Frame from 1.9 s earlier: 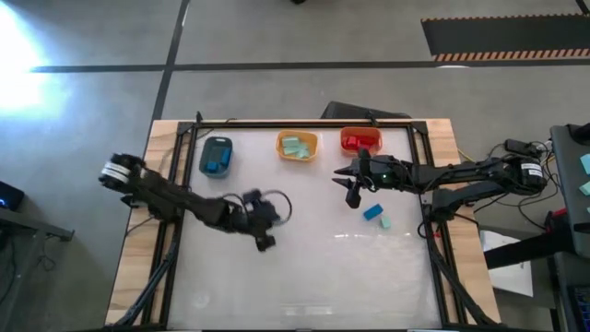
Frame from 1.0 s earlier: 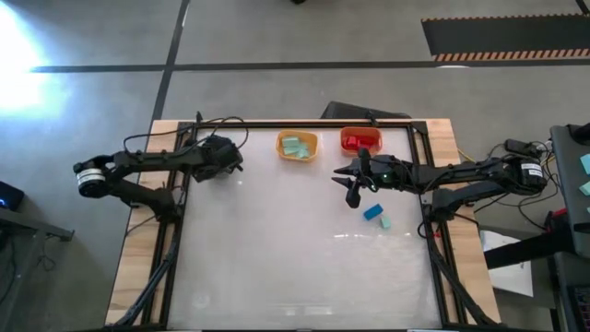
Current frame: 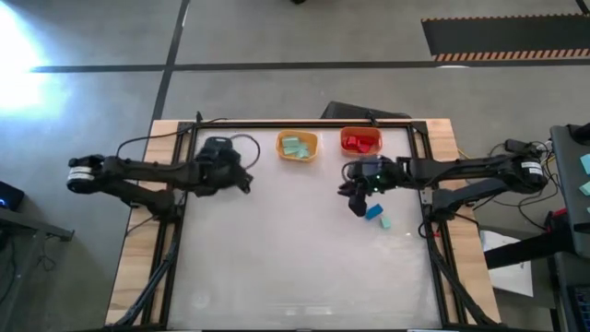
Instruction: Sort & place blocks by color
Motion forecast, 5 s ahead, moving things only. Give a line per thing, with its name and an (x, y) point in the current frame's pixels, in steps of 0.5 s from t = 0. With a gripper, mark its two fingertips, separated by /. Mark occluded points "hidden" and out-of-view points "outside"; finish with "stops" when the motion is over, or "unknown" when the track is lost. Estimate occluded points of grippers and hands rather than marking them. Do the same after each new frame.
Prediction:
mint green block: (385, 222) hidden hidden hidden hidden hidden hidden hidden hidden hidden (296, 151)
robot's left gripper: (233, 154)/(238, 158) (255, 179)/(260, 184) (257, 180)/(261, 186) (257, 180)/(261, 186) (257, 181)/(261, 186) (261, 181)/(265, 186) (267, 183)/(271, 187) (267, 170)/(271, 175) (258, 165)/(262, 171) stops
robot's right gripper: (337, 192)/(338, 188) (385, 204)/(387, 201) (381, 223)/(394, 215) (381, 229)/(391, 221) (380, 228)/(385, 223) (390, 223)/(394, 218) (350, 194)/(354, 188) (309, 141)/(312, 135) (300, 134)/(304, 129) (293, 142)/(297, 135) (304, 152)/(309, 143)

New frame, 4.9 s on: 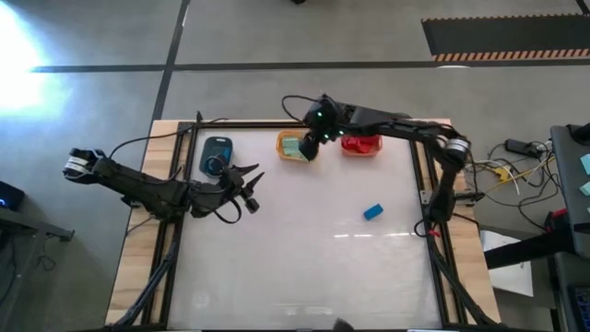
blue block: (372, 212) (372, 212) (372, 212) hidden (305, 217) (300, 213) (291, 206) (283, 199) (279, 196) (271, 184) hidden
robot's left gripper: (259, 166)/(263, 171) (260, 167)/(264, 173) (260, 169)/(264, 175) (260, 169)/(264, 175) (261, 169)/(265, 175) (273, 191)/(274, 198) (275, 197)/(277, 212) (276, 194)/(279, 209) (281, 191)/(284, 203) (273, 183)/(277, 189) (219, 156)/(225, 158)
robot's right gripper: (299, 143)/(304, 135) (344, 201)/(353, 191) (383, 218)/(377, 201) (375, 218)/(369, 205) (349, 218)/(348, 211) (289, 205)/(288, 197) (277, 202)/(277, 195) (278, 199)/(278, 191) (278, 199)/(278, 191) (279, 197)/(280, 179) (307, 167)/(317, 152)

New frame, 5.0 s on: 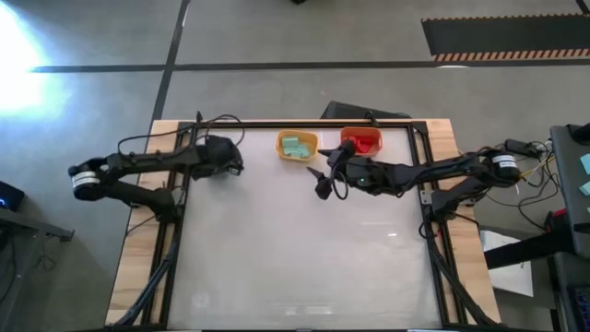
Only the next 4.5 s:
robot's left gripper: (219, 156)/(225, 158) (211, 156)/(224, 160) (233, 188)/(237, 200) (237, 194)/(238, 197) (234, 197)/(234, 198) (235, 198)/(235, 198) (235, 198)/(235, 198) stops
robot's right gripper: (307, 167)/(317, 152) (309, 171)/(318, 155) (340, 184)/(343, 170) (364, 186)/(366, 175) (378, 185)/(379, 175) (374, 187)/(375, 179) stops

